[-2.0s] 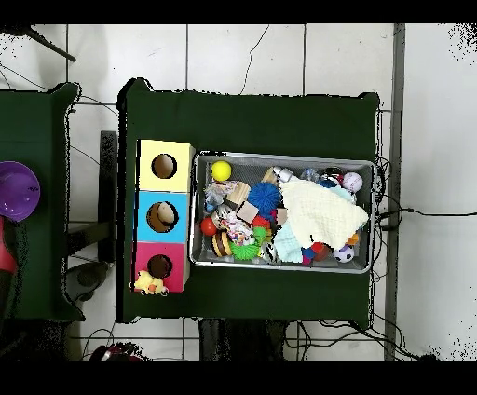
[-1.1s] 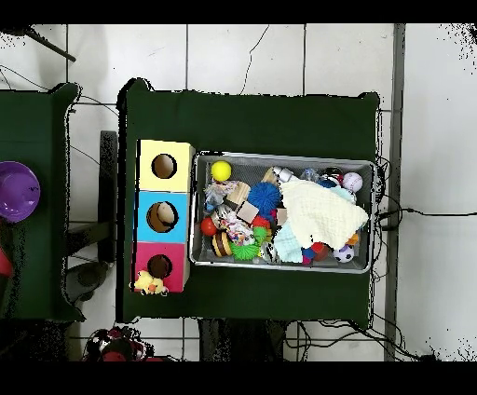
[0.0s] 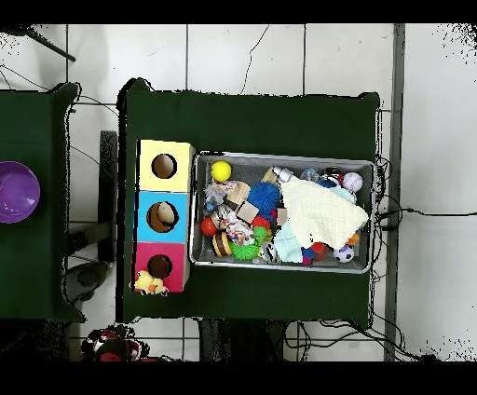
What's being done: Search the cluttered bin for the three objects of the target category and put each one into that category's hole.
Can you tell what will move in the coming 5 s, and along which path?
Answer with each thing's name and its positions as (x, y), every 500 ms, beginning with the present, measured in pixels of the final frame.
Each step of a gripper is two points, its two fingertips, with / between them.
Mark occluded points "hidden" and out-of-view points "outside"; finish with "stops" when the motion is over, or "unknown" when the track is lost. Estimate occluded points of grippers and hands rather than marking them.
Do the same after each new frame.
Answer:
gripper: (127, 327)/(127, 327) (130, 329)/(130, 329) (138, 339)/(138, 339) (142, 343)/(142, 343) (144, 339)/(144, 339) (144, 338)/(144, 338) (142, 335)/(142, 335) (138, 329)/(138, 329) (136, 328)/(136, 328) (139, 325)/(139, 325) (140, 323)/(140, 323)

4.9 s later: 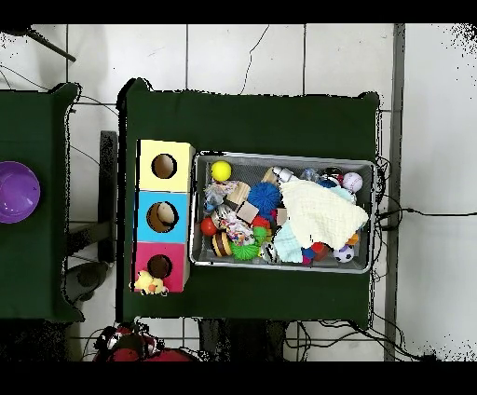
gripper: (140, 324)/(140, 324) (139, 322)/(139, 322) (138, 318)/(138, 318) (138, 312)/(138, 312) (140, 309)/(140, 309) (143, 310)/(143, 310) (145, 311)/(145, 311) (147, 310)/(147, 310) (147, 309)/(147, 309) (148, 309)/(148, 309) (149, 305)/(149, 305)

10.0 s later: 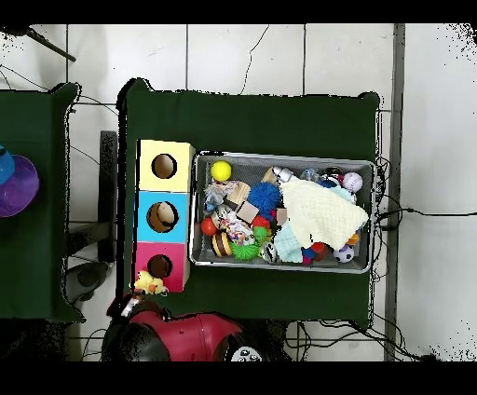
yellow plush duck: (151, 283) (150, 283) (149, 284) (151, 280) (153, 281) (157, 278) (157, 275) (158, 274) (160, 274) (161, 274) (160, 269)
purple bowl: (8, 186) (17, 183) (21, 183) stops
gripper: (146, 297)/(146, 297) (142, 293)/(142, 293) (139, 287)/(139, 287) (143, 282)/(143, 282) (145, 285)/(145, 285) (148, 281)/(148, 281) (149, 276)/(149, 276) (151, 277)/(151, 277) (154, 279)/(154, 279) (151, 275)/(151, 275) (143, 266)/(143, 266)

